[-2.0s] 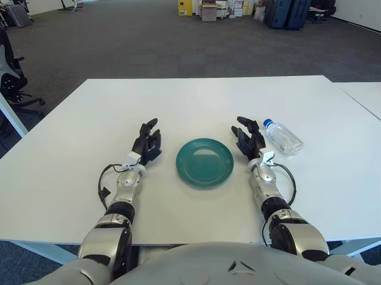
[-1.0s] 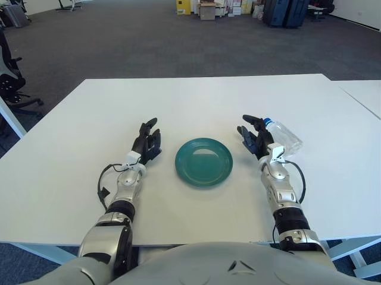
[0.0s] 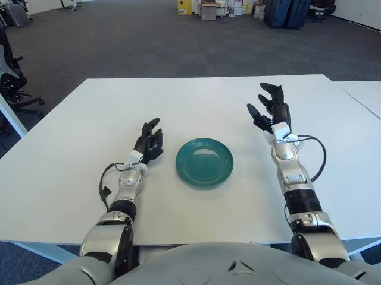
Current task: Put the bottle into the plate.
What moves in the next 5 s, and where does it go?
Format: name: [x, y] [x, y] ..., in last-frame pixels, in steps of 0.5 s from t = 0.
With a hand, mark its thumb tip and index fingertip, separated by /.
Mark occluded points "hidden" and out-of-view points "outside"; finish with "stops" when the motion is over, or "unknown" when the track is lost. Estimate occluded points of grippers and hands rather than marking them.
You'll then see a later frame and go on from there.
hand on the right: [248, 105]/[261, 84] [248, 110]/[268, 80] [250, 116]/[270, 85] [255, 118]/[275, 88] [261, 119]/[283, 91] [266, 122]/[288, 95] [266, 126]/[287, 102] [265, 129]/[285, 107] [264, 128]/[284, 106] [261, 129]/[280, 108] [262, 134]/[276, 114]

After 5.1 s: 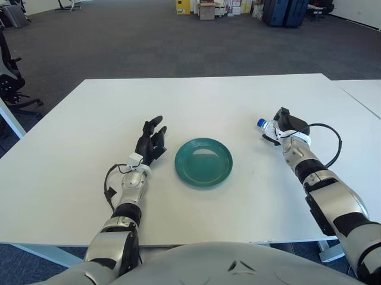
clear plastic bottle with blue cap: [280, 132] [281, 133] [281, 133] [278, 126] [271, 120] [254, 122] [238, 124] [222, 128] [212, 137] [210, 140] [205, 146]
hand on the right: [263, 135]/[276, 116] [264, 136]/[275, 117] [265, 137]/[274, 118] [263, 131]/[271, 111] [257, 125]/[266, 105] [241, 128]/[248, 107] [225, 132]/[231, 108] [211, 137]/[215, 112] [202, 148]/[204, 122] [201, 152]/[201, 126] [199, 156]/[198, 129]

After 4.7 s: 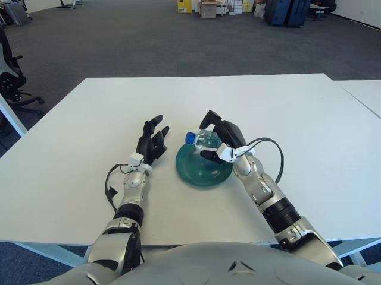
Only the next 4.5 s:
clear plastic bottle with blue cap: [210, 141] [202, 149] [198, 149] stops
hand on the right: [201, 153]/[201, 128] [198, 158]/[197, 129] [199, 155]/[197, 119] [199, 148]/[201, 107] [222, 124]/[231, 92] [248, 106]/[256, 88] [254, 106]/[259, 96] [250, 116]/[255, 106] [247, 122]/[252, 112] [246, 123]/[250, 112]

